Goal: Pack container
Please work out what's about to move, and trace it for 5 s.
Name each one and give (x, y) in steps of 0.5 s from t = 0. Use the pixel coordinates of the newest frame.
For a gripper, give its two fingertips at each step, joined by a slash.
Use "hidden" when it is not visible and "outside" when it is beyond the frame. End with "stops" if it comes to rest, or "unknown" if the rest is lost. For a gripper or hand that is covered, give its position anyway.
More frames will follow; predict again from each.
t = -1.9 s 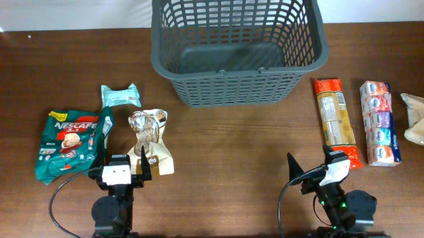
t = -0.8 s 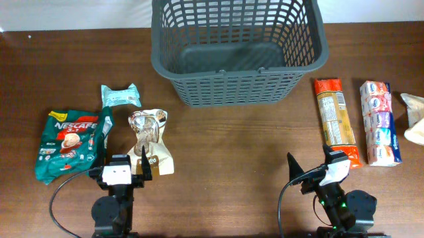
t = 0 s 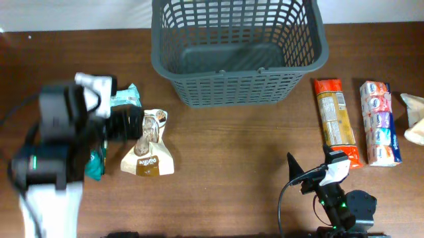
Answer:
green Nescafe coffee bag: (73, 143) (73, 143) (73, 143) (74, 143) (75, 143) (76, 140) (78, 95) (76, 46) (183, 19) (243, 29) (247, 39)
robot's left gripper: (102, 112)/(142, 113) (63, 143)/(102, 135) (73, 148)/(108, 143) (81, 154)/(101, 153) (89, 153)/(89, 153) (89, 148)/(89, 148) (79, 123)/(79, 123) (74, 68)/(74, 68) outside (215, 24)/(215, 24) (217, 43)/(217, 43)

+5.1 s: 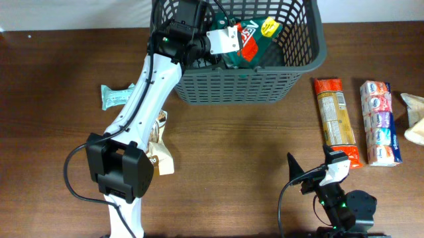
green Nescafe coffee bag: (246, 41) (245, 43) (240, 57) stops
beige and brown pouch: (148, 144) (148, 144) (148, 144) (148, 144) (148, 145) (148, 145) (147, 145) (147, 145) (146, 145) (117, 76) (120, 23)
robot's left gripper: (217, 43)/(218, 43) (220, 44)/(220, 44) (212, 13)/(222, 32) (113, 46)/(133, 53) (109, 106)/(127, 100) (140, 129)/(154, 127) (144, 136)/(158, 136) (154, 142)/(157, 142) (151, 139)/(153, 139) (114, 68)/(117, 67) outside

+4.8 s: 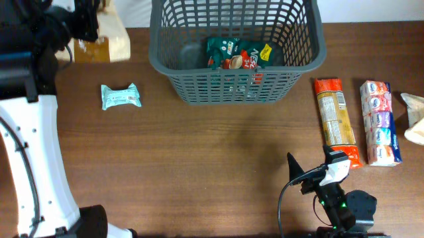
beige and brown pouch: (95, 28) (158, 15) (188, 29) (212, 48) (201, 50) stops
robot's left gripper: outside outside (213, 8)/(215, 10) (218, 36)/(220, 38) outside/(215, 7) (88, 44)/(114, 44) (115, 92)/(134, 80) (118, 104)/(126, 78) (119, 104)/(124, 80) (122, 109)/(127, 89) (124, 102)/(125, 100)

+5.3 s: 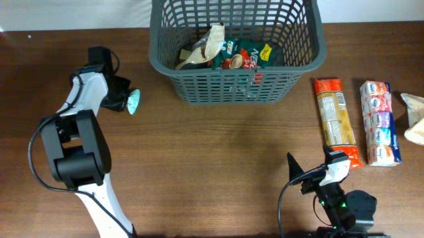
small teal packet: (124, 98) hidden hidden hidden (265, 14) (268, 29) (268, 35) (271, 52) (272, 57) stops
robot's left gripper: (126, 101)/(127, 100) (122, 60)/(123, 59) outside outside (258, 13)/(258, 15) (258, 32)/(258, 33) (256, 25)/(261, 39) (231, 1)/(246, 17) (130, 38)/(154, 43) (86, 48)/(128, 51) (86, 48)/(128, 51)
robot's right gripper: (290, 154)/(322, 145) (290, 154)/(322, 145) (290, 154)/(322, 145) (290, 154)/(322, 145) (290, 154)/(322, 145) (290, 154)/(322, 145) (290, 154)/(322, 145) (290, 154)/(322, 146) (290, 154)/(322, 145) (290, 154)/(322, 145) (295, 159)/(328, 154)

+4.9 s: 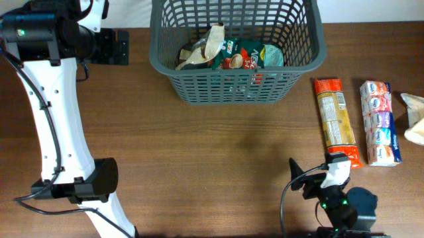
orange spaghetti pack: (337, 123) (337, 123) (337, 123) (337, 123) (337, 123) (338, 122) (333, 120) (338, 90) (350, 30) (326, 6) (287, 14)
robot's right gripper: (292, 159)/(324, 153) (315, 129)/(355, 121) (331, 111)/(370, 110) (343, 103)/(377, 109) (328, 119)/(356, 123) (322, 121)/(348, 123) (334, 118)/(336, 119) (332, 89)/(334, 90) (365, 8)/(368, 9) outside outside

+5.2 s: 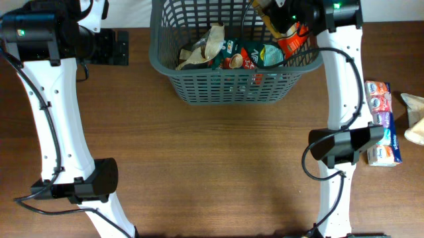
orange spaghetti pack: (272, 17) (257, 28) (242, 42) (242, 59) stops
multicolour tissue multipack: (380, 124) (380, 124) (380, 124) (380, 124) (380, 124) (380, 124) (375, 124) (349, 95) (310, 48) (267, 24) (227, 32)
robot's right gripper: (266, 7)/(268, 5) (249, 34)/(250, 32) (242, 47)/(245, 41) outside outside (410, 70)/outside (366, 110)/(396, 116) (364, 119)/(369, 121) outside (232, 3)/outside (220, 38)/(229, 22)

